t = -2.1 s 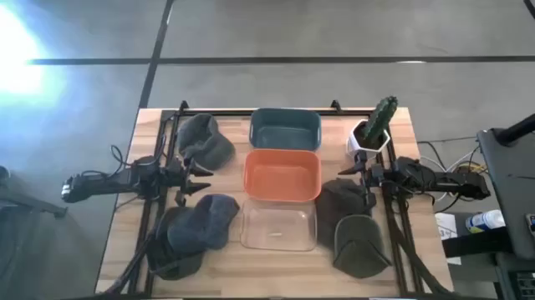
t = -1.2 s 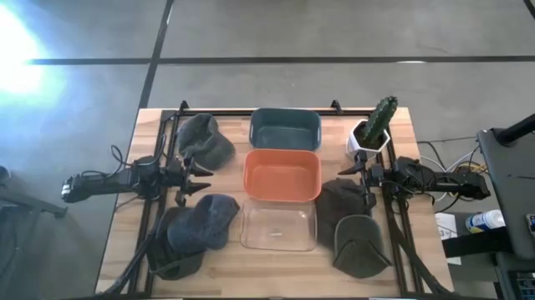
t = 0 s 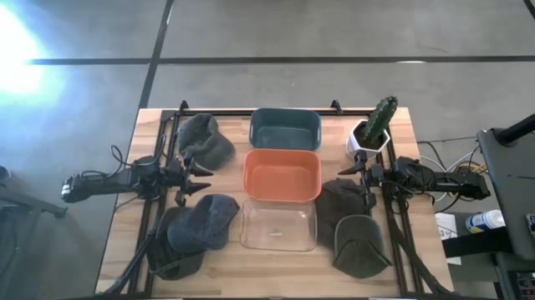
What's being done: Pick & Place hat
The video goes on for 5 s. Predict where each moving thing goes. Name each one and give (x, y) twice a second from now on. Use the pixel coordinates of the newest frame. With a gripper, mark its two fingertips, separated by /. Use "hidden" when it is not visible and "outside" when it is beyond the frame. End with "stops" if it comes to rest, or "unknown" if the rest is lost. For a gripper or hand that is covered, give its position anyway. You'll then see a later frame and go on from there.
dark olive cap with light-edged brim: (360, 246) (360, 246) (360, 246) (360, 246) (360, 246) (360, 246) (360, 246) (360, 246) (360, 246) (354, 243) (316, 220)
robot's right gripper: (340, 186)/(338, 175) (340, 186)/(338, 174) (341, 183)/(337, 177) (346, 179)/(340, 177) (348, 203)/(350, 198) (372, 210)/(376, 204) (370, 216)/(375, 209) (366, 224)/(370, 216) (369, 233)/(371, 230) (364, 229)/(364, 229) (327, 193)/(327, 192)

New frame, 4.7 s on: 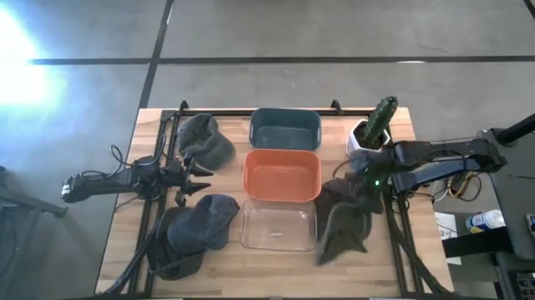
dark olive cap with light-edged brim: (343, 232) (298, 212) (279, 212) (277, 213) (276, 216) (277, 222) (279, 222) (278, 220) stops
robot's left gripper: (214, 176)/(212, 185) (214, 176)/(212, 185) (214, 176)/(212, 185) (214, 176)/(212, 185) (214, 176)/(212, 185) (214, 176)/(212, 185) (214, 176)/(212, 185) (214, 176)/(212, 185) (202, 160)/(196, 162) (205, 146)/(209, 147) (203, 138)/(211, 143)
robot's right gripper: (354, 216)/(354, 215) (311, 194)/(311, 194) (291, 201)/(292, 201) (291, 202)/(291, 201) (291, 202)/(291, 202) (296, 213)/(296, 213) (301, 216)/(301, 210) (306, 218)/(307, 205) (305, 214)/(306, 201) (301, 194)/(305, 182) (303, 192)/(308, 181)

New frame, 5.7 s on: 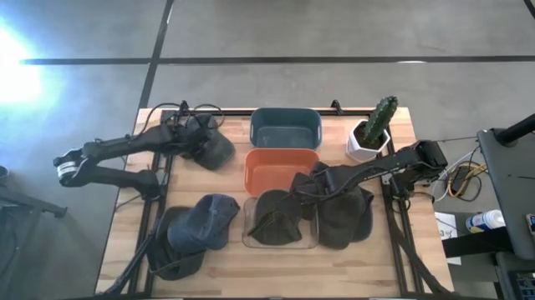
faded gray-green cap: (205, 142) (205, 142) (205, 142) (205, 142) (205, 143) (207, 144) (209, 143) (217, 127) (233, 134) (250, 150) (261, 175)
robot's left gripper: (196, 149)/(204, 153) (190, 181)/(197, 184) (187, 186)/(195, 188) (193, 148)/(201, 151) (202, 139)/(209, 143) (208, 142)/(214, 147) (216, 145)/(217, 145) (214, 127)/(214, 127) (225, 135)/(225, 135) (253, 167)/(253, 167) (281, 208)/(281, 208)
robot's right gripper: (302, 197)/(307, 186) (300, 196)/(305, 185) (296, 193)/(301, 182) (293, 191)/(299, 180) (293, 190)/(299, 180) (293, 190)/(299, 180) (293, 189)/(299, 179) (298, 178)/(304, 168) (307, 154)/(317, 147) (319, 147)/(329, 140) (328, 149)/(337, 140)

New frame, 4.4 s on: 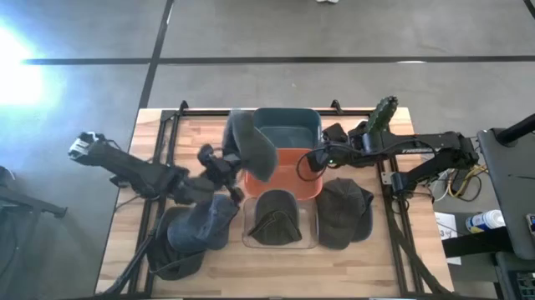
dark olive cap with light-edged brim: (276, 218) hidden hidden hidden hidden hidden hidden (288, 240) (287, 238) stops
faded gray-green cap: (248, 145) (259, 170) (270, 195) (274, 208) (273, 214) (272, 217) (271, 222) (273, 229) (269, 237) (268, 238) (265, 240)
clear plastic bin: (280, 223) (280, 223) (280, 223) (279, 225) (276, 229) (275, 232) (275, 233) (283, 239) (283, 239) (283, 239) (278, 241)
robot's left gripper: (246, 160)/(246, 160) (277, 200)/(277, 200) (277, 218)/(277, 218) (275, 227)/(275, 229) (272, 233)/(273, 238) (254, 217)/(257, 221) (262, 224)/(266, 227) (274, 231)/(277, 235) (268, 232)/(271, 236) (260, 233)/(263, 236) (253, 238)/(256, 242)
robot's right gripper: (317, 148)/(328, 142) (326, 148)/(335, 140) (331, 151)/(339, 142) (331, 154)/(340, 145) (328, 179)/(333, 171) (312, 192)/(317, 185) (296, 209)/(300, 201) (283, 221)/(284, 211) (287, 235)/(285, 224) (286, 239)/(284, 229) (296, 229)/(294, 218)

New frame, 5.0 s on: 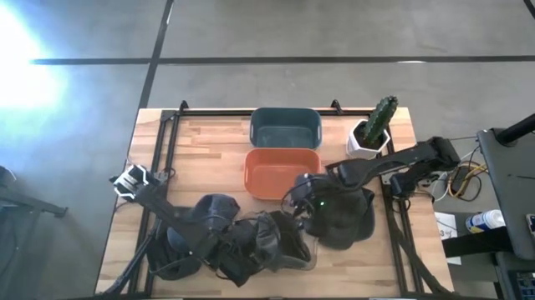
black cap: (175, 245) (175, 245) (175, 245) (175, 245) (175, 245) (175, 245) (182, 243) (192, 240) (225, 203) (252, 178) (282, 170)
blue denim cap: (204, 224) (204, 224) (204, 224) (204, 224) (204, 224) (204, 224) (205, 220) (206, 214) (210, 203) (215, 201) (217, 201)
robot's left gripper: (253, 238)/(256, 242) (232, 218)/(236, 222) (202, 236)/(206, 240) (182, 254)/(184, 258) (186, 253)/(189, 257) (188, 254)/(192, 262) (191, 268)/(195, 278) (210, 261)/(210, 261) (219, 183)/(219, 183) (233, 147)/(233, 147) (280, 139)/(280, 139)
robot's right gripper: (296, 229)/(294, 218) (302, 220)/(301, 208) (305, 214)/(305, 201) (303, 207)/(303, 195) (303, 207)/(303, 196) (303, 207)/(303, 196) (305, 208)/(306, 197) (305, 208)/(305, 197) (304, 200)/(305, 189) (314, 186)/(317, 175) (319, 178)/(322, 167)

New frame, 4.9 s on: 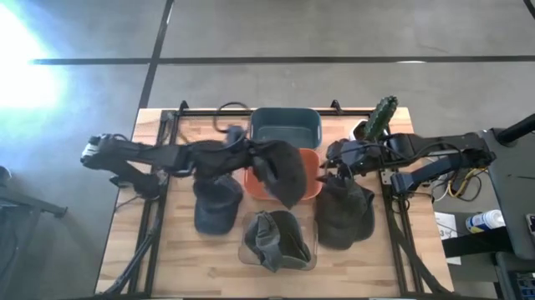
black cap: (278, 172) (297, 162) (275, 167) (253, 172) (256, 172) (261, 173) (272, 175) (272, 175) (266, 173) (269, 176) (273, 178)
robot's left gripper: (272, 139)/(272, 139) (302, 144)/(302, 144) (285, 169)/(285, 169) (244, 152)/(244, 152) (240, 156)/(243, 157) (249, 156)/(251, 157) (265, 156)/(267, 157) (257, 156)/(260, 158) (253, 156)/(255, 158) (264, 170)/(266, 172) (258, 167)/(260, 169)
robot's right gripper: (317, 179)/(321, 168) (326, 173)/(330, 162) (329, 173)/(333, 162) (326, 177)/(331, 168) (319, 183)/(323, 174) (309, 192)/(313, 184) (307, 198)/(311, 189) (307, 198)/(311, 189) (307, 198)/(311, 189) (307, 198)/(311, 189) (302, 193)/(307, 184)

